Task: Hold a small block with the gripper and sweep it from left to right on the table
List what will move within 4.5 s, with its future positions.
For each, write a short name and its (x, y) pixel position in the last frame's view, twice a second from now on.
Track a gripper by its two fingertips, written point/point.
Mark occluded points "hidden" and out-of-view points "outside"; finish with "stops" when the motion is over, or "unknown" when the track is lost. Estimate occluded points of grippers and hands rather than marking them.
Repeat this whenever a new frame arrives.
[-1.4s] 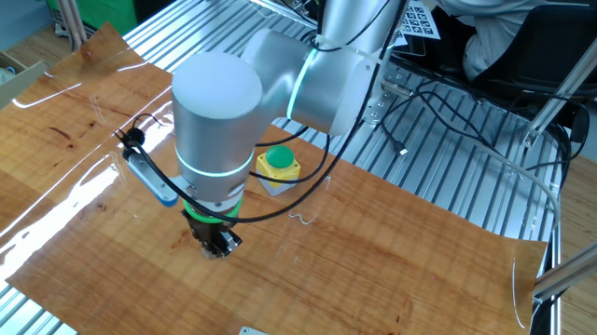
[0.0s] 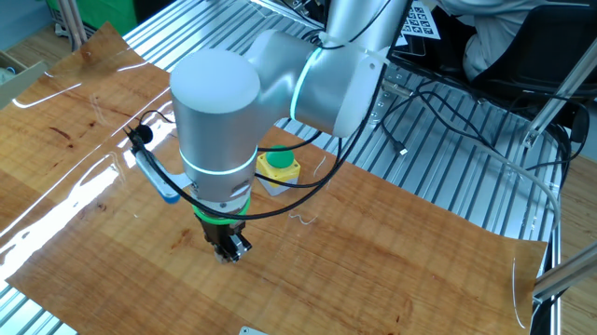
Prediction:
gripper: (226, 257)/(221, 251) (228, 255)/(222, 250) (228, 250)/(222, 244) (222, 251)/(211, 241) (206, 238)/(178, 218) (172, 207)/(149, 196) (158, 177)/(157, 176) stops

